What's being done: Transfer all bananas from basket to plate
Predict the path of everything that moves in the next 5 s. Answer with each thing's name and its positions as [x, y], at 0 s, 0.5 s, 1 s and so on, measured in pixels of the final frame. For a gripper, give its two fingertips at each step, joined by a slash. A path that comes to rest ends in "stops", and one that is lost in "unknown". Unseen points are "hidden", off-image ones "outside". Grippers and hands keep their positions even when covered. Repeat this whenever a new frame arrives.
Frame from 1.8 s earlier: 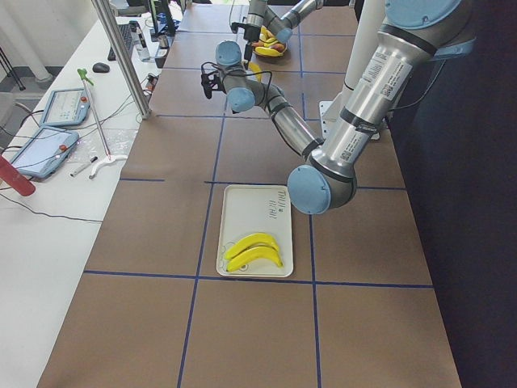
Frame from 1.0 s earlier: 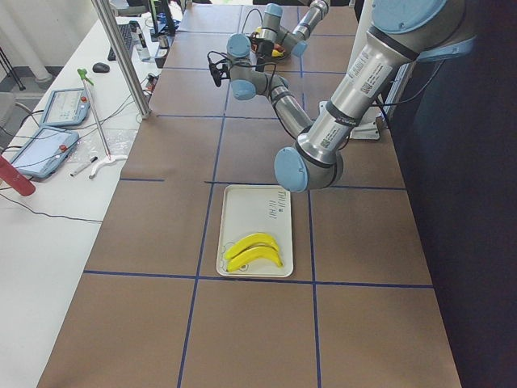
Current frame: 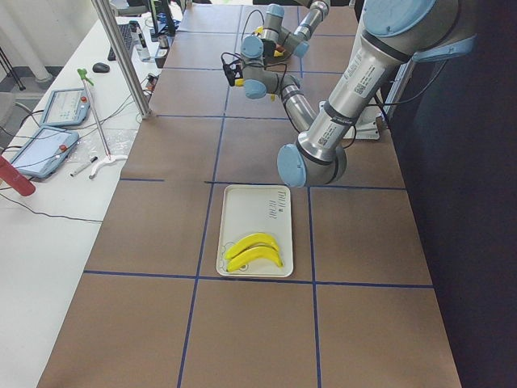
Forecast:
yellow banana: [257, 84] [258, 84] [259, 86] [256, 86] [253, 86] [250, 104] [246, 139] [242, 174] [242, 196] [245, 213] [247, 229]
robot's left gripper: [251, 93]/[244, 75] [251, 91]/[245, 78] [250, 90]/[245, 77] [249, 89]/[246, 81] [247, 87]/[245, 80] [240, 97]/[237, 91] [221, 132]/[217, 126] [228, 188]/[223, 182] [237, 223]/[232, 217] [234, 237]/[229, 231] [226, 241]/[217, 223]
robot's right gripper: [257, 85]/[257, 87] [258, 85]/[258, 87] [259, 86]/[260, 88] [260, 85]/[260, 88] [256, 78]/[256, 83] [250, 74]/[252, 79] [238, 65]/[243, 66] [229, 55]/[233, 51] [232, 47]/[234, 40] stops

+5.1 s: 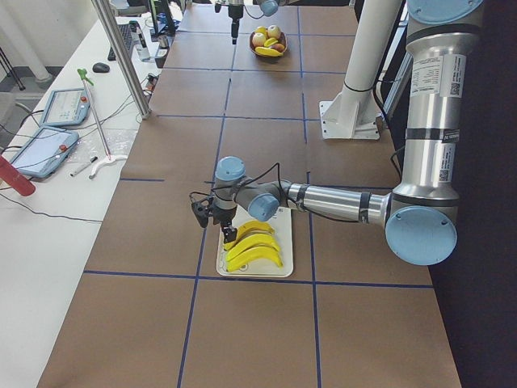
yellow banana: [268, 52] [268, 52] [268, 52] [268, 52] [268, 52] [268, 52] [268, 52] [268, 52] [268, 52] [267, 49] [262, 41]
robot's left gripper: [226, 241]/[216, 221] [225, 212]/[218, 190] [225, 202]/[218, 181] stops
robot's right gripper: [236, 44]/[237, 38] [250, 40]/[251, 32] [264, 50]/[265, 39] [270, 55]/[270, 41] [275, 59]/[274, 45] [276, 56]/[274, 46] [275, 55]/[273, 46] [275, 57]/[273, 46] [274, 56]/[273, 48] [273, 52]/[272, 45] [268, 43]/[267, 37]

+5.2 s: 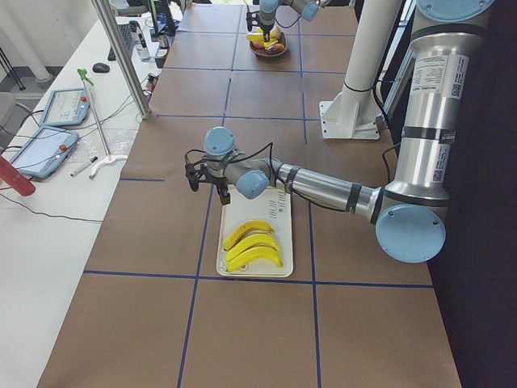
yellow banana: [260, 37] [251, 37] [245, 40] [247, 50] [248, 61] [252, 66] [256, 67] stops
robot's left gripper: [224, 202]/[218, 180] [224, 200]/[217, 179] [224, 189]/[217, 169] [224, 163]/[217, 143] [227, 128]/[217, 110] [240, 101]/[227, 86] [242, 91]/[227, 78] [243, 89]/[228, 76] [250, 88]/[235, 76] [253, 87]/[237, 75] [250, 84]/[239, 77]
robot's right gripper: [265, 40]/[265, 33] [255, 38]/[255, 33] [250, 41]/[251, 38] [247, 45]/[247, 44] [250, 56]/[251, 58] [256, 65]/[257, 69] [260, 64]/[260, 69] stops

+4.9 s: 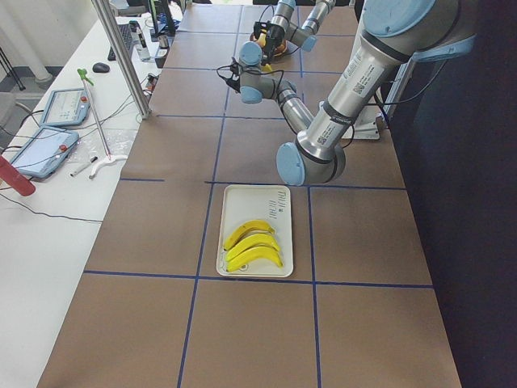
yellow banana: [257, 68] [257, 68] [252, 77] [237, 109] [221, 147] [225, 181] [231, 197] [236, 208] [239, 210] [243, 212] [246, 214]
robot's left gripper: [251, 85]/[238, 77] [246, 82]/[241, 78] [243, 88]/[237, 84] [231, 116]/[225, 112] [218, 153]/[213, 148] [221, 192]/[216, 187] [224, 220]/[219, 215] [230, 221]/[224, 217] [234, 222]/[228, 218] [237, 225]/[225, 215] [235, 222]/[223, 207]
robot's right gripper: [262, 65]/[263, 70] [262, 64]/[263, 71] [259, 59]/[261, 69] [247, 60]/[251, 64] [240, 60]/[244, 57] [237, 48]/[238, 40] [237, 42]/[237, 34] [237, 42]/[237, 34] [237, 42]/[237, 34] [237, 42]/[237, 34] [236, 36]/[236, 28]

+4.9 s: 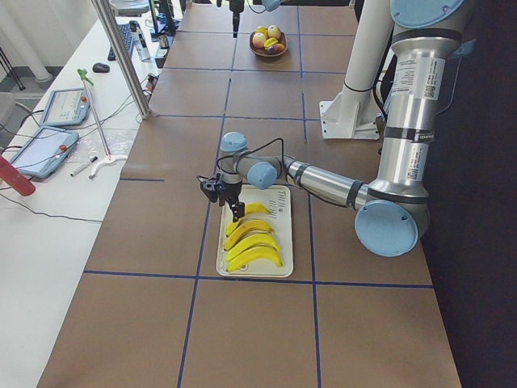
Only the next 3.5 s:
robot's left gripper: [236, 222]/[223, 207] [228, 235]/[223, 215] [220, 259]/[226, 235] [225, 282]/[235, 254] [237, 288]/[242, 258] stops
robot's right gripper: [236, 38]/[236, 30] [238, 22]/[237, 14] [247, 2]/outside outside [266, 2]/outside [265, 3]/outside [261, 0]/outside [261, 0]/outside

